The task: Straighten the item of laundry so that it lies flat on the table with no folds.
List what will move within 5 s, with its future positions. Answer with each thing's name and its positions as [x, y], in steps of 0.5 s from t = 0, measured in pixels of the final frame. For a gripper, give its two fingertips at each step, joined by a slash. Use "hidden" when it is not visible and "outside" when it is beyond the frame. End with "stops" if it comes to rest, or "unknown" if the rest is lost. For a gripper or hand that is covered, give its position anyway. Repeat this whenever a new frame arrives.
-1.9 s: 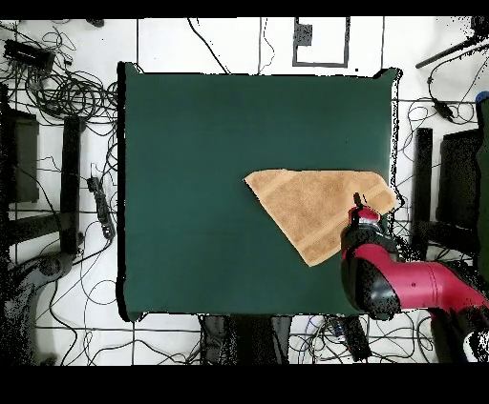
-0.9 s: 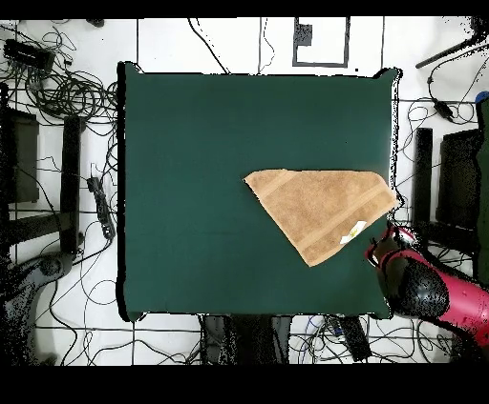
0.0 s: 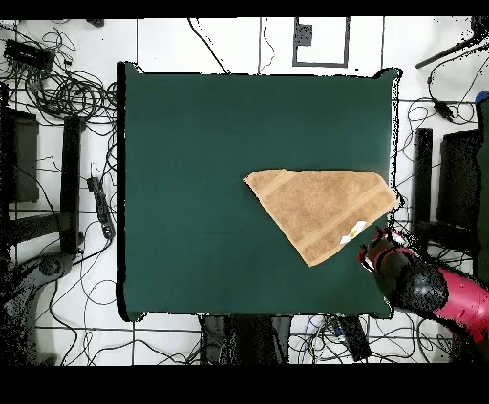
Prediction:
gripper: [364, 244]/[375, 232] [359, 243]/[370, 232] [356, 243]/[366, 231] [347, 244]/[356, 232] [335, 248]/[343, 236] [330, 250]/[338, 238] [325, 248]/[334, 236] [316, 249]/[324, 237] [308, 253]/[316, 241] [301, 256]/[308, 244] [302, 252]/[307, 244]

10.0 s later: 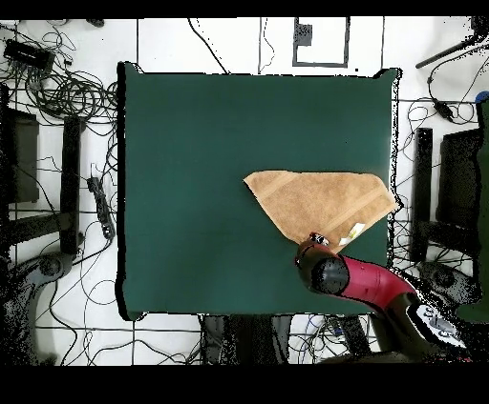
tan towel: [318, 210] [318, 209] [318, 209] [318, 209] [317, 209] [316, 209] [313, 209] [309, 208] [305, 210] [298, 212] [291, 215]
gripper: [306, 245]/[306, 245] [306, 245]/[306, 245] [306, 245]/[306, 245] [306, 245]/[306, 245] [305, 244]/[305, 244] [305, 244]/[305, 244] [298, 241]/[298, 241] [291, 238]/[291, 238] [284, 239]/[284, 239] [265, 237]/[265, 237] [253, 236]/[253, 236]

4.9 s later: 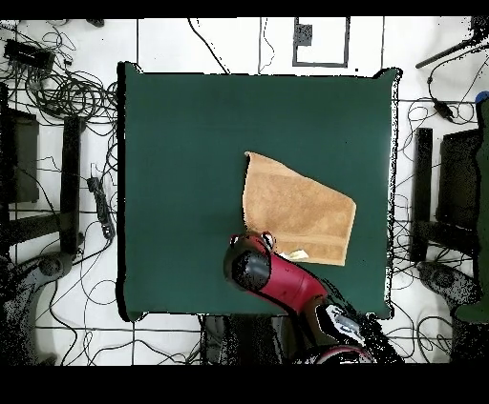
tan towel: [293, 214] [286, 216] [278, 218] [270, 223] [265, 224] [264, 225] [258, 225] [251, 226] stops
gripper: [255, 235]/[255, 235] [244, 234]/[244, 234] [232, 233]/[232, 233] [222, 240]/[222, 240] [214, 242]/[214, 242] [214, 240]/[214, 240] [207, 236]/[207, 236] [192, 237]/[192, 237] [193, 231]/[193, 231] [201, 229]/[201, 229] [203, 228]/[203, 228]

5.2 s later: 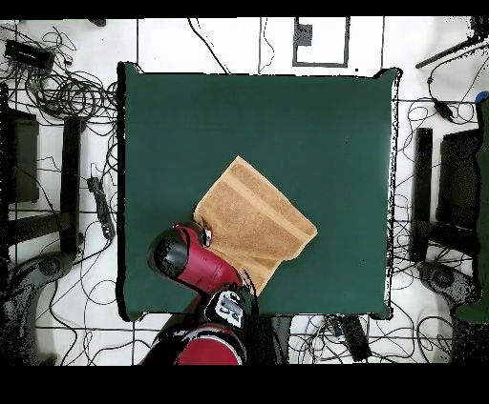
gripper: [203, 228]/[203, 228] [202, 226]/[202, 226] [190, 227]/[190, 227] [188, 227]/[188, 227] [188, 227]/[188, 227] [188, 226]/[188, 226] [188, 226]/[188, 226] [192, 223]/[192, 223] [192, 223]/[192, 223] [191, 223]/[191, 223] [196, 219]/[196, 219]

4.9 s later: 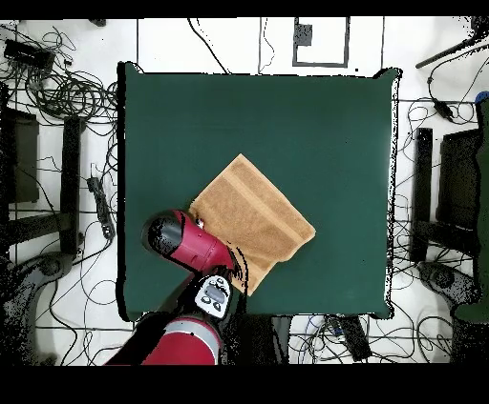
gripper: [194, 221]/[194, 221] [202, 212]/[202, 212] [195, 204]/[209, 209] [194, 199]/[209, 205] [218, 200]/[233, 206] [270, 207]/[285, 215] [285, 216]/[299, 223] [270, 223]/[284, 229] [271, 223]/[285, 226] [272, 231]/[286, 234] [272, 230]/[286, 232]

